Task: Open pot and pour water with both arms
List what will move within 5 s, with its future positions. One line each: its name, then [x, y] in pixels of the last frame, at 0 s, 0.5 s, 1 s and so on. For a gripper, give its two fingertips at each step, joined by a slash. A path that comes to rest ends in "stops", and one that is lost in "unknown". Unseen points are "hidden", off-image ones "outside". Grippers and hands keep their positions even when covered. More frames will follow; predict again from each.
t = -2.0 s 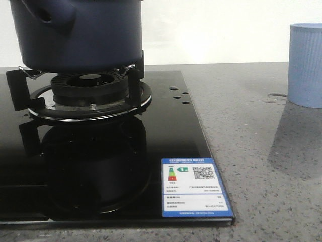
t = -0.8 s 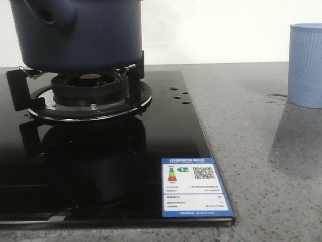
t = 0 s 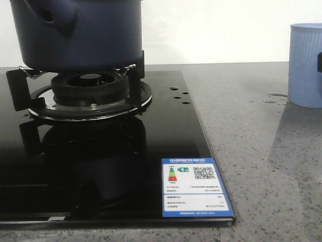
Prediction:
light blue ribbed cup: [313, 66] [313, 66] [313, 66] [312, 65] [308, 46] [280, 11] [245, 1] hidden hidden hidden hidden
right black gripper: [318, 63]/[321, 56] [299, 75]/[318, 64] [287, 73]/[310, 63] [288, 72]/[303, 64] [285, 54]/[300, 47] [281, 26]/[297, 22] outside outside outside outside outside

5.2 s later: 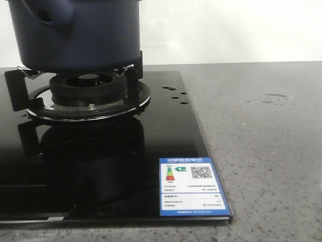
right black gripper: outside outside outside outside outside outside outside [273, 71]/[287, 63] [276, 71]/[289, 63] [290, 72]/[302, 63] [299, 72]/[310, 63]

